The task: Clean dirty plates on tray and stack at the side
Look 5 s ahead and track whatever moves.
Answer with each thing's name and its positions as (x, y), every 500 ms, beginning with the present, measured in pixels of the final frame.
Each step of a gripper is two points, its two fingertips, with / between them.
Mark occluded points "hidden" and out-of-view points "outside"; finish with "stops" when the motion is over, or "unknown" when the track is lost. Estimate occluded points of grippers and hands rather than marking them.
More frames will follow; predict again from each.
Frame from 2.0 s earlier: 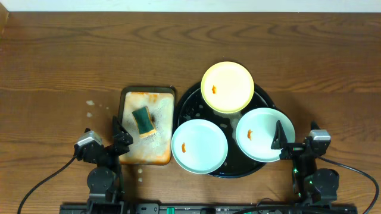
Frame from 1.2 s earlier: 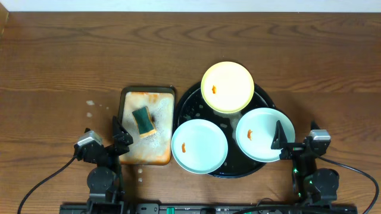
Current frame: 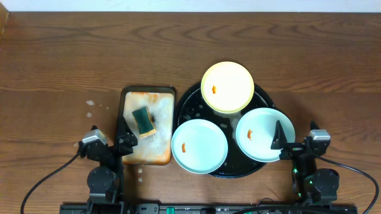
green and yellow sponge: (144, 122) (144, 122) (144, 122) (144, 122) (143, 121) (146, 119) (151, 120) (152, 122) (152, 123) stops
robot's left gripper: (97, 127)/(123, 118) (113, 123)/(140, 120) (122, 108)/(149, 104) (128, 126)/(152, 115) (137, 132)/(150, 127) (147, 123)/(148, 122) (141, 115)/(153, 113) (150, 120)/(151, 120) (142, 115)/(154, 113) (148, 126)/(162, 125) (154, 127)/(156, 127)
robot's right gripper: (278, 122)/(310, 122) (269, 128)/(300, 120) (263, 108)/(293, 106) (253, 99)/(278, 100) stops

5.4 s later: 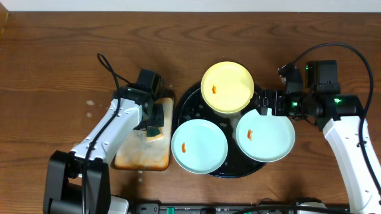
green and yellow sponge: (153, 126) (153, 127) (153, 130) (152, 130) (152, 130) (152, 119) (180, 85) (203, 75) (214, 82) (220, 88) (224, 91)
robot's left gripper: (145, 123)/(159, 122) (151, 127)/(155, 125) (144, 132)/(159, 129) (146, 130)/(157, 128) (152, 131)/(153, 130) (152, 117)/(153, 117) (172, 78)/(173, 78) (205, 73)/(206, 73) (217, 79)/(219, 79) (222, 84)/(223, 83) (226, 92)/(227, 92)
robot's right gripper: (252, 101)/(277, 102) (252, 101)/(277, 102) (252, 101)/(277, 102) (252, 101)/(277, 102) (252, 101)/(277, 102) (251, 91)/(274, 90) (251, 77)/(268, 76) (252, 84)/(259, 84) (253, 88)/(254, 88) stops

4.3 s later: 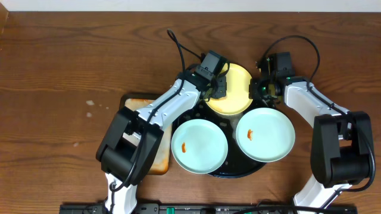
green and yellow sponge: (218, 87) (222, 90) (221, 90) (216, 84) (197, 82) (153, 99) (142, 120) (141, 123) stops
robot's left gripper: (218, 87)/(219, 87) (227, 90)/(228, 90) (215, 90)/(216, 90) (203, 84)/(204, 84) (186, 82)/(188, 82) (144, 93)/(145, 93) (138, 120)/(140, 120) stops
robot's right gripper: (253, 90)/(253, 90) (253, 90)/(253, 90) (253, 91)/(253, 91) (250, 93)/(250, 93) (255, 88)/(255, 88) (264, 76)/(264, 76) (254, 77)/(254, 77) stops

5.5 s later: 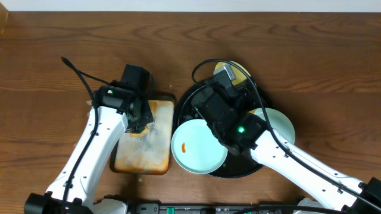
yellow plate: (235, 88) (235, 88) (235, 88) (235, 88) (235, 88) (263, 84) (301, 77) (319, 94) (316, 100) stops
robot's right gripper: (251, 79)/(251, 79) (251, 79)/(251, 79) (251, 79)/(251, 79) (251, 79)/(251, 79) (251, 79)/(251, 79) (265, 78)/(265, 78) (336, 85)/(336, 85) (347, 111)/(347, 111) (337, 97)/(349, 108) (283, 92)/(297, 96) (254, 100)/(271, 100)

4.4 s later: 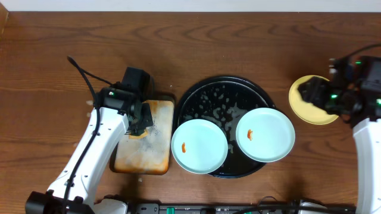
green and yellow sponge: (139, 125) (139, 125) (139, 125) (139, 125) (139, 125) (139, 125) (139, 125) (140, 127) (145, 131) (148, 132) (150, 133)
robot's left gripper: (136, 124)/(139, 123) (136, 124)/(139, 123) (136, 124)/(139, 123) (136, 124)/(139, 123) (136, 124)/(139, 123) (136, 124)/(139, 123) (136, 124)/(139, 123) (137, 123)/(139, 123) (144, 128)/(145, 127) (145, 133)/(147, 132) (148, 132)/(150, 131)
robot's right gripper: (297, 88)/(311, 95) (254, 100)/(271, 100) (252, 100)/(273, 100) (252, 100)/(273, 100) (251, 100)/(274, 101) (251, 100)/(274, 101) (251, 100)/(274, 101) (253, 103)/(274, 104) (260, 112)/(284, 112) stops

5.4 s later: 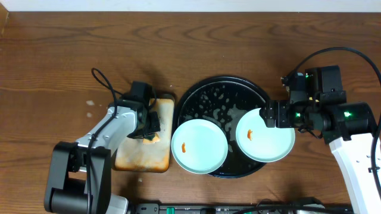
green and yellow sponge: (151, 130) (148, 120) (152, 118) (166, 111) (191, 109) (217, 110) (228, 112) (233, 117) (235, 119) (237, 115) (249, 121)
light blue plate: (266, 135) (266, 135) (266, 135) (266, 135) (266, 135) (266, 135) (266, 135) (266, 135) (264, 133) (259, 128) (259, 128)
robot's left gripper: (150, 131)/(152, 131) (145, 120)/(147, 120) (151, 119)/(153, 119) (161, 112)/(163, 112) (191, 110)/(193, 110) (214, 109)/(216, 109) (225, 113)/(227, 113) (231, 117)/(233, 117) (231, 119)/(233, 119) (234, 115)/(236, 115) (248, 120)/(249, 121)
robot's right gripper: (261, 112)/(285, 112) (271, 115)/(292, 117) (286, 128)/(297, 131) (283, 138)/(290, 140) (287, 132)/(287, 132) (282, 121)/(282, 121) (277, 119)/(283, 120) (286, 133)/(296, 136) (289, 142)/(290, 143) (285, 133)/(285, 133) (285, 133)/(285, 133)

